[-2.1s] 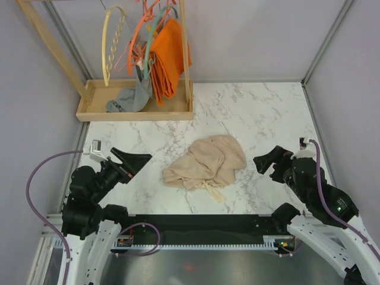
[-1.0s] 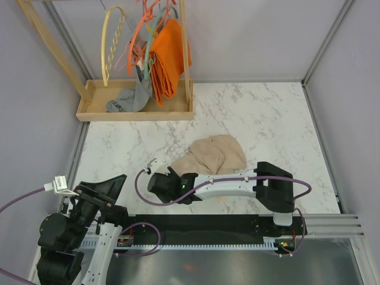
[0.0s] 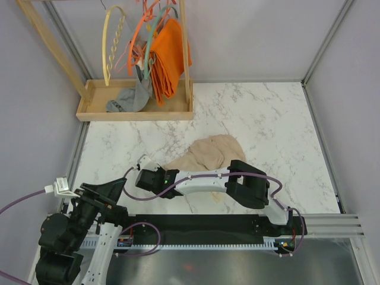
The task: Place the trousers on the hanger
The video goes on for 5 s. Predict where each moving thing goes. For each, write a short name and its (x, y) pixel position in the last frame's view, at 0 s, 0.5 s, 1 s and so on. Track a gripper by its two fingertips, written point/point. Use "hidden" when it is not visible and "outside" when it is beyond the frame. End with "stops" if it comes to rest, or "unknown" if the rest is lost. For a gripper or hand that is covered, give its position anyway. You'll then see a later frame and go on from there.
beige drawstring trousers: (208, 164) (197, 167) (189, 169) (189, 169) (189, 168) (190, 167) (190, 167) (195, 165) (203, 163) stops
robot's left gripper: (117, 181)/(124, 176) (115, 180)/(122, 176) (131, 181)/(139, 173) (135, 181)/(142, 174) (136, 182)/(143, 174) (136, 182)/(143, 174) (136, 182)/(143, 174) (136, 182)/(143, 174) (151, 177)/(159, 167) (162, 176)/(173, 167) (164, 169)/(175, 160)
robot's right gripper: (165, 178)/(165, 178) (129, 175)/(145, 163) (185, 167)/(189, 165) (187, 175)/(199, 170) (187, 155)/(187, 155) (191, 145)/(203, 144) (184, 175)/(194, 173) (192, 170)/(192, 170) (224, 153)/(224, 153) (228, 159)/(228, 159) (231, 160)/(231, 160)

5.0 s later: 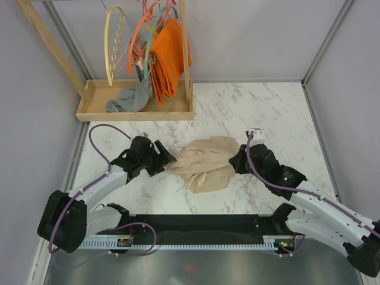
beige drawstring trousers: (204, 163) (204, 163) (204, 163) (195, 157) (152, 140) (90, 162) (165, 150) (186, 147) (205, 150) (219, 157) (229, 163)
robot's left gripper: (164, 168)/(175, 159) (168, 174)/(176, 167) (174, 167)/(174, 167) (155, 140)/(155, 140) (62, 128)/(62, 128) outside (120, 92)/(120, 92) (140, 87)/(140, 87) (219, 81)/(219, 81) (266, 107)/(266, 107) (264, 120)/(271, 119)
robot's right gripper: (231, 160)/(231, 160) (231, 160)/(231, 160) (231, 160)/(231, 160) (229, 142)/(229, 142) (192, 104)/(192, 104) (138, 113)/(138, 113) (232, 110)/(232, 110) (258, 106)/(258, 106) (289, 115)/(289, 115) (314, 156)/(314, 156) (313, 161)/(320, 171)

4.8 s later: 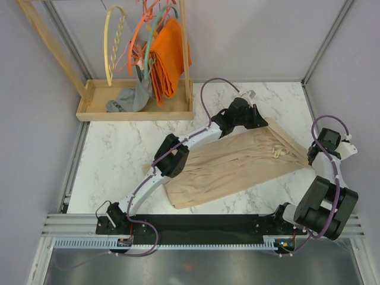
beige drawstring trousers: (229, 163) (229, 163) (229, 163) (229, 163) (230, 163) (230, 163) (230, 163) (230, 163) (230, 163) (229, 164) (205, 168)
robot's left gripper: (267, 124)/(267, 124) (250, 112)/(264, 109) (174, 145)/(189, 140) (162, 162)/(176, 156) (158, 177)/(171, 172) (152, 172)/(166, 166) (146, 171)/(161, 162) (149, 164)/(162, 155) (146, 175)/(161, 166) (152, 167)/(152, 167) (130, 142)/(130, 142)
robot's right gripper: (318, 166)/(318, 167) (297, 138)/(314, 151) (265, 131)/(280, 138) (258, 120)/(270, 124) (259, 120)/(269, 122) (263, 126)/(268, 127) (267, 127)/(267, 127) (276, 120)/(276, 120) (277, 121)/(277, 121) (275, 121)/(275, 121) (273, 118)/(273, 118)

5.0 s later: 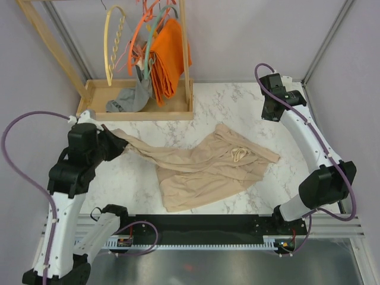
robot's left gripper: (127, 141)/(127, 141) (144, 166)/(159, 156) (132, 164)/(149, 155) (130, 168)/(147, 158) (126, 169)/(144, 160) (126, 169)/(143, 158) (125, 168)/(135, 158) (121, 165)/(129, 157) (126, 163)/(128, 161) (111, 147)/(111, 147) (90, 146)/(90, 146)
robot's right gripper: (272, 118)/(272, 118) (235, 123)/(245, 123) (209, 133)/(215, 132) (211, 132)/(219, 130) (219, 130)/(219, 130) (246, 116)/(246, 116) (249, 122)/(249, 122) (251, 121)/(251, 121) (250, 122)/(250, 122) (262, 114)/(262, 114) (281, 109)/(281, 109)

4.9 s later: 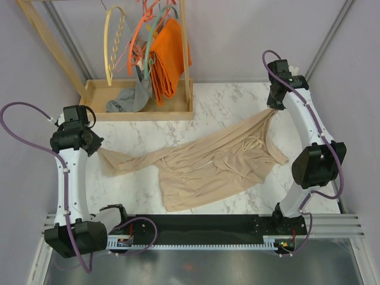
beige drawstring trousers: (208, 163) (210, 164) (209, 164) (207, 164) (206, 164) (206, 164) (206, 164) (205, 161) (203, 158) (208, 150) (208, 151)
robot's left gripper: (96, 147)/(96, 147) (92, 157)/(92, 157) (105, 154)/(105, 154) (92, 151)/(104, 141) (98, 176)/(109, 163) (105, 180)/(110, 173) (107, 177)/(108, 176) (100, 166)/(100, 166) (84, 141)/(84, 141) (83, 131)/(83, 131) (77, 131)/(77, 131)
robot's right gripper: (278, 108)/(278, 108) (297, 113)/(297, 113) (291, 114)/(291, 114) (285, 113)/(285, 113) (275, 114)/(275, 114) (271, 115)/(271, 115) (270, 115)/(270, 115) (270, 114)/(270, 114) (294, 112)/(294, 112) (325, 101)/(325, 101) (344, 107)/(344, 107)

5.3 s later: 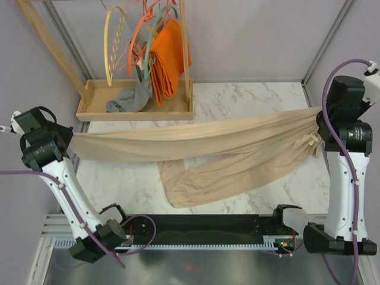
beige drawstring trousers: (208, 151) (207, 162) (202, 166) (200, 158) (200, 151) stops
robot's left gripper: (68, 133)/(68, 133) (67, 156)/(67, 156) (87, 162)/(87, 162) (90, 149)/(90, 149) (94, 131)/(94, 131) (98, 132)/(98, 132) (97, 136)/(102, 128) (100, 149)/(110, 134) (125, 157)/(135, 147) (131, 158)/(141, 149) (127, 158)/(137, 149)
robot's right gripper: (352, 107)/(352, 107) (358, 137)/(358, 137) (312, 123)/(312, 123) (303, 105)/(303, 105) (296, 105)/(296, 105) (294, 100)/(294, 100) (284, 101)/(294, 104) (262, 95)/(279, 98) (183, 176)/(191, 171) (172, 196)/(182, 187) (182, 198)/(182, 198)

